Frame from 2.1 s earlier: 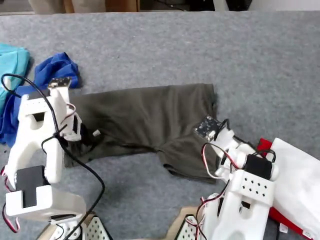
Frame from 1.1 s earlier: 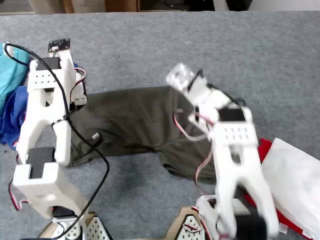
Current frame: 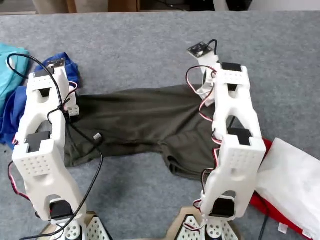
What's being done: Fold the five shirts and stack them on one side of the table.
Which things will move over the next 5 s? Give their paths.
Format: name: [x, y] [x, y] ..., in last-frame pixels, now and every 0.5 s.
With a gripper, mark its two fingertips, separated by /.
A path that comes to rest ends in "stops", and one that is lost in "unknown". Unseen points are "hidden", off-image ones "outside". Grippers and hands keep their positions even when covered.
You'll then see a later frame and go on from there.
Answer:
left gripper: [77, 119]/[71, 121] [86, 118]/[79, 120] [97, 140]/[86, 145] [86, 147]/[77, 150] [75, 153]/[69, 156] [73, 138]/[65, 141] [80, 122]/[70, 126] [80, 120]/[72, 124] [75, 117]/[68, 121] [73, 127]/[65, 131] [74, 147]/[66, 150]
right gripper: [206, 104]/[210, 101] [202, 109]/[209, 104] [199, 107]/[207, 101] [203, 108]/[209, 103] [207, 109]/[212, 105] [212, 106]/[218, 101] [209, 129]/[216, 123] [209, 155]/[214, 150] [210, 158]/[215, 152] [203, 165]/[208, 156] [192, 180]/[194, 168]

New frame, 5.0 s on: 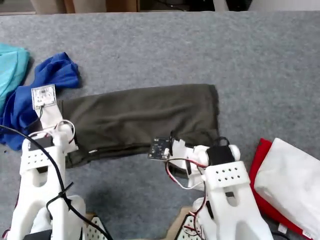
dark olive shirt: [146, 128] [146, 128] [146, 128] [146, 128] [146, 128] [146, 128] [146, 128] [143, 126] [139, 124] stops
left gripper: [74, 147]/[66, 150] [74, 149]/[67, 152] [74, 149]/[67, 152] [75, 149]/[68, 152] [75, 149]/[68, 152] [75, 149]/[68, 152] [75, 149]/[68, 152] [75, 149]/[68, 152] [75, 149]/[68, 152] [75, 148]/[68, 151] [74, 139]/[65, 144]
right gripper: [192, 180]/[194, 168] [190, 181]/[192, 169] [188, 180]/[190, 169] [186, 177]/[188, 169] [186, 176]/[187, 170] [185, 175]/[186, 171] [186, 172]/[187, 168] [188, 156]/[189, 153] [186, 127]/[187, 124] [179, 117]/[181, 113] [178, 117]/[182, 111]

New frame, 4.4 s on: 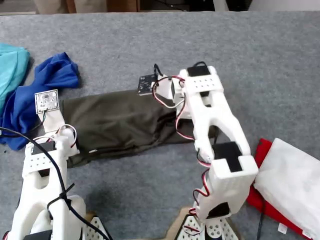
left gripper: [75, 149]/[68, 152] [74, 141]/[66, 146] [73, 132]/[63, 139] [93, 131]/[82, 139] [97, 161]/[89, 164] [89, 143]/[78, 148] [74, 120]/[56, 127] [79, 126]/[61, 130] [81, 126]/[63, 131] [80, 129]/[66, 133] [87, 130]/[80, 131]
right gripper: [179, 116]/[181, 113] [178, 117]/[182, 112] [177, 117]/[183, 110] [186, 119]/[193, 112] [189, 119]/[194, 114] [192, 109]/[198, 103] [202, 103]/[210, 96] [214, 92]/[221, 86] [213, 92]/[220, 86] [213, 92]/[220, 86] [225, 92]/[232, 87]

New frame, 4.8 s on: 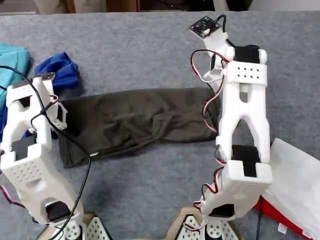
dark olive shirt: [138, 123] [149, 120] [160, 118] [170, 115] [177, 115] [182, 115] stops
left gripper: [75, 134]/[68, 136] [104, 124]/[98, 125] [133, 114]/[128, 114] [163, 106]/[159, 105] [192, 110]/[188, 109] [206, 114]/[201, 113] [199, 106]/[189, 106] [160, 98]/[152, 100] [122, 91]/[115, 94] [107, 88]/[101, 92] [107, 88]/[101, 92]
right gripper: [213, 92]/[220, 86] [244, 92]/[251, 87] [275, 92]/[282, 87] [300, 92]/[306, 88] [300, 92]/[306, 88] [300, 92]/[306, 87] [289, 94]/[295, 89] [242, 102]/[248, 98] [196, 111]/[202, 108] [183, 116]/[189, 113] [193, 119]/[199, 115]

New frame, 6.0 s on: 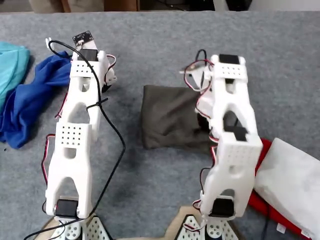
left gripper: [108, 88]/[102, 92] [108, 88]/[102, 92] [110, 88]/[104, 93] [112, 89]/[106, 93] [117, 91]/[111, 94] [129, 93]/[123, 95] [142, 96]/[136, 97] [150, 99]/[144, 99] [153, 101]/[147, 101] [154, 96]/[146, 98] [156, 91]/[144, 95]
right gripper: [202, 129]/[208, 126] [210, 149]/[216, 151] [208, 130]/[214, 130] [206, 111]/[212, 110] [204, 99]/[210, 96] [203, 111]/[209, 109] [202, 123]/[207, 121] [207, 139]/[213, 138] [217, 149]/[222, 150] [217, 138]/[225, 138] [209, 134]/[222, 132]

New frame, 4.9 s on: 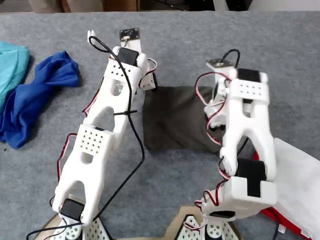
dark olive shirt: [185, 119] [185, 119] [185, 118] [185, 118] [202, 118] [249, 140] [278, 168] [293, 176] [294, 178] [290, 180] [290, 179]
left gripper: [155, 91]/[143, 94] [158, 95]/[146, 100] [154, 98]/[150, 99] [153, 98]/[150, 99] [166, 96]/[162, 96] [212, 115]/[208, 114] [242, 142]/[238, 140] [259, 149]/[254, 148] [271, 143]/[257, 150] [249, 128]/[236, 131] [222, 104]/[209, 106]
right gripper: [210, 133]/[222, 130] [206, 139]/[219, 136] [208, 139]/[214, 138] [210, 139]/[214, 138] [234, 138]/[238, 138] [284, 163]/[288, 165] [313, 197]/[315, 201] outside outside outside outside

